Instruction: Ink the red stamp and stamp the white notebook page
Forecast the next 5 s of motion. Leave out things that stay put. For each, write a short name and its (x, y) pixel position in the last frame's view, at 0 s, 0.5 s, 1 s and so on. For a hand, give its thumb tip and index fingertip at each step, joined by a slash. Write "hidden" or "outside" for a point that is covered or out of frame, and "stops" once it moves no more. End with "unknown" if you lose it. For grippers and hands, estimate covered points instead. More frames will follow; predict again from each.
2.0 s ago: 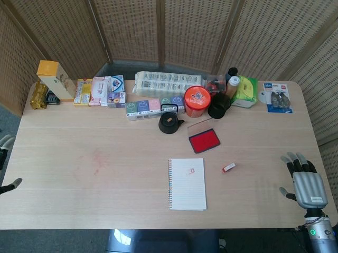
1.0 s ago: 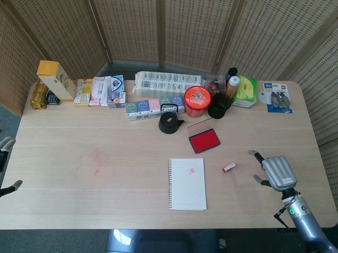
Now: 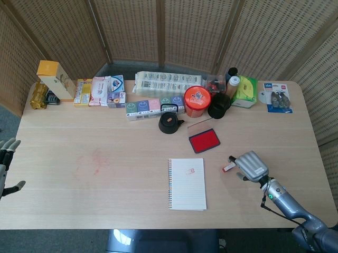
small red and white stamp: (229, 168) (229, 168) (229, 168) (229, 168) (228, 168) (224, 168) (219, 154) (216, 143) (212, 140) stops
right robot hand: (237, 173)/(229, 161) (235, 171)/(229, 162) (233, 170)/(229, 162) (232, 169)/(229, 164) (230, 169)/(228, 165) (228, 170)/(226, 165) (221, 156)/(220, 152) (217, 145)/(217, 139) (213, 142)/(213, 137) stops

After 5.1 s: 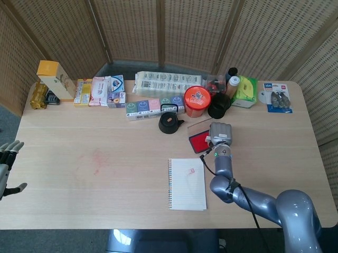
small red and white stamp: (211, 140) (211, 140) (211, 141) (210, 140) (209, 142) (200, 162) (190, 182) (187, 185) (184, 184) stops
right robot hand: (212, 143)/(211, 137) (212, 142)/(212, 137) (212, 143)/(211, 137) (211, 143)/(210, 137) (209, 144)/(208, 138) (201, 165)/(199, 159) (191, 185)/(189, 179) (187, 188)/(186, 182) (184, 186)/(183, 181) stops

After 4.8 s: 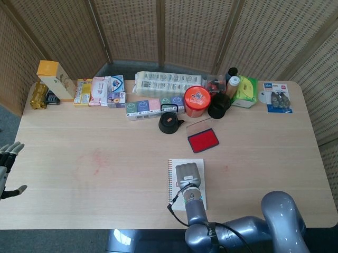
right robot hand: (184, 186)/(183, 181) (184, 186)/(183, 181) (184, 187)/(183, 181) (184, 187)/(183, 182) (183, 189)/(182, 183) (181, 196)/(179, 190) (183, 195)/(181, 190) (184, 195)/(183, 190) (184, 195)/(183, 190) (185, 196)/(184, 190) (189, 192)/(187, 186)

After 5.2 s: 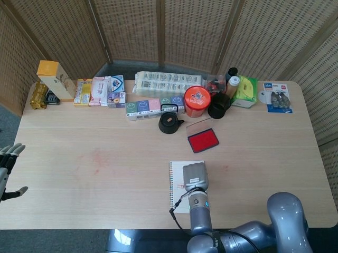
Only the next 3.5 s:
small red and white stamp: hidden hidden (221, 168) (228, 163) (230, 162) (227, 166) (221, 171) (219, 173)
right robot hand: (191, 189)/(189, 183) (216, 176)/(215, 169) (223, 170)/(221, 164) (230, 165)/(228, 160) (232, 164)/(230, 159) (233, 166)/(230, 159) (234, 167)/(229, 157) (233, 168)/(227, 153)

